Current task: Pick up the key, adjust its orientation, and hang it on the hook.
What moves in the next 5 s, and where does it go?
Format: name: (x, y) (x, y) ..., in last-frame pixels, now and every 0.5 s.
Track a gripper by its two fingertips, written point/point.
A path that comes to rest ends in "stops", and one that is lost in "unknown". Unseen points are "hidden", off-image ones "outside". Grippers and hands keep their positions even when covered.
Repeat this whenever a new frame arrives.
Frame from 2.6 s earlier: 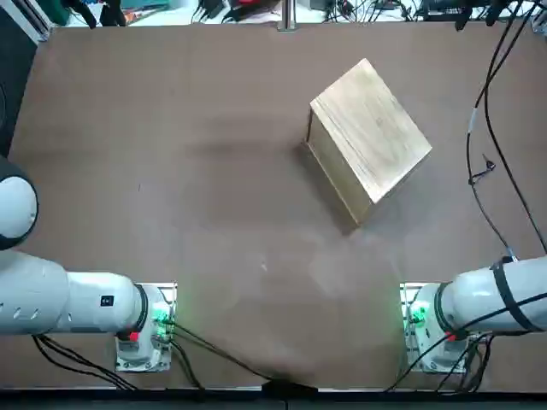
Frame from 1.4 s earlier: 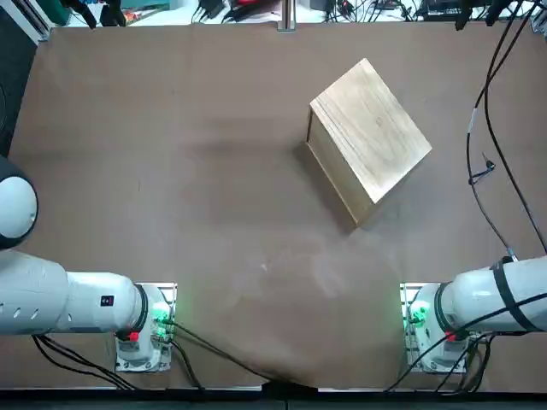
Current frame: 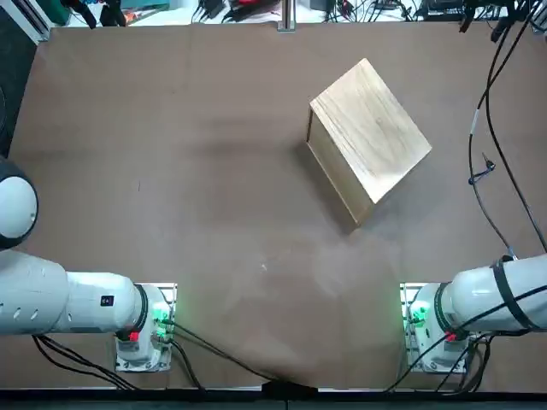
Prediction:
right gripper: (462, 32)/(493, 40) (480, 44)/(506, 59) (497, 57)/(518, 78) (515, 69)/(531, 97) (505, 97)/(520, 124) (496, 126)/(510, 151) (486, 154)/(499, 179) (476, 162)/(488, 187) (468, 169)/(480, 193) (468, 169)/(480, 193) (468, 171)/(477, 188)

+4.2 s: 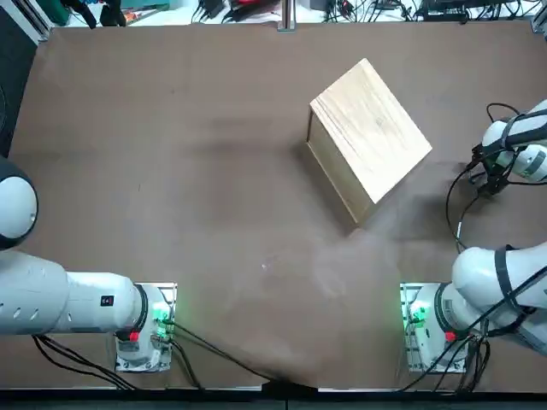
small key with blue loop: (482, 172) (482, 172) (482, 172) (481, 170) (479, 167) (484, 149) (485, 121) (480, 102) (461, 95) (438, 81) (420, 73)
right gripper: (468, 169)/(480, 193) (468, 169)/(480, 193) (468, 173)/(475, 186) (468, 174)/(472, 181) (466, 173)/(469, 177) (472, 154)/(475, 158) (476, 129)/(479, 132) (475, 111)/(478, 115) (460, 104)/(463, 108) (440, 92)/(444, 96) (426, 87)/(429, 90)

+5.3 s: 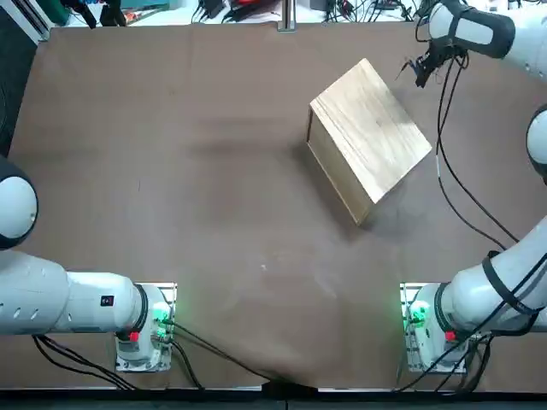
small key with blue loop: (409, 69) (395, 72) (389, 73) (384, 73) (383, 74) (381, 76) (380, 78) (380, 79) (380, 81) hidden hidden
right gripper: (418, 84)/(421, 86) (405, 85)/(409, 86) (399, 84)/(403, 85) (394, 83)/(397, 85) (392, 84)/(396, 85) (389, 85)/(392, 86) (387, 85)/(391, 87) stops

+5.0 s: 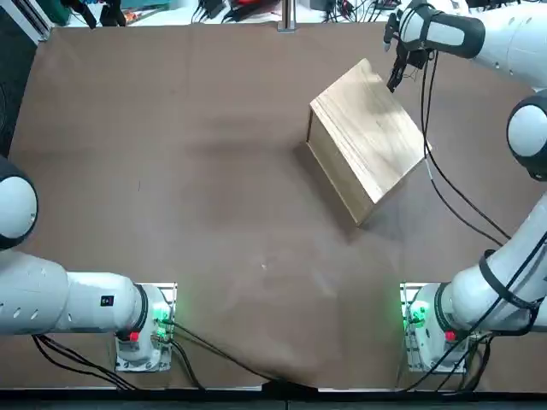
right gripper: (388, 87)/(391, 91) (389, 84)/(392, 91) (397, 67)/(396, 88) (414, 56)/(410, 76) (431, 45)/(421, 61) (447, 41)/(431, 50) (464, 38)/(440, 41) (475, 30)/(447, 30) (479, 26)/(450, 25) stops

